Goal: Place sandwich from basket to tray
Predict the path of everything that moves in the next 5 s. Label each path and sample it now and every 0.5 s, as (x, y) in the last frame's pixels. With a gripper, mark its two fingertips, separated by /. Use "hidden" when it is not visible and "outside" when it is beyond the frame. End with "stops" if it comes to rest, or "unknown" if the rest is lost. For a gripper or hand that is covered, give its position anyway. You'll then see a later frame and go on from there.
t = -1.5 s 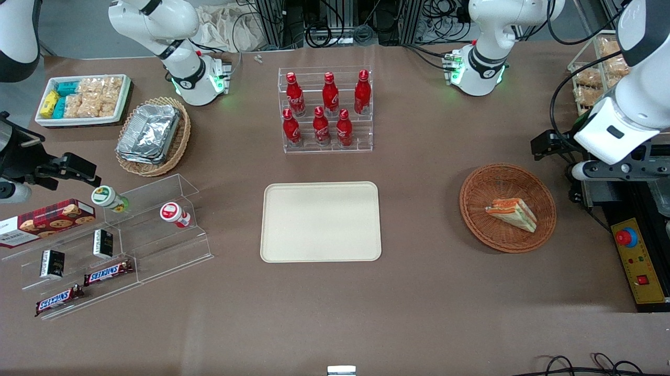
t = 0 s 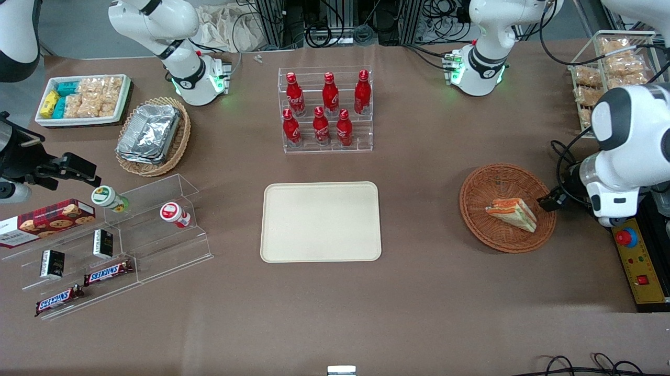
wrapped triangular sandwich: (513, 213) (513, 213) (513, 213) (516, 206) (504, 183) (458, 173) (392, 199) (367, 214) stops
right gripper: (543, 198)/(546, 209) (529, 207)/(524, 218) (522, 210)/(516, 220) (525, 203)/(519, 214) (511, 177)/(503, 186) (464, 164)/(451, 169) (401, 196)/(384, 196) (377, 211)/(362, 211) (386, 203)/(369, 204) (395, 196)/(376, 196) (402, 189)/(382, 190)

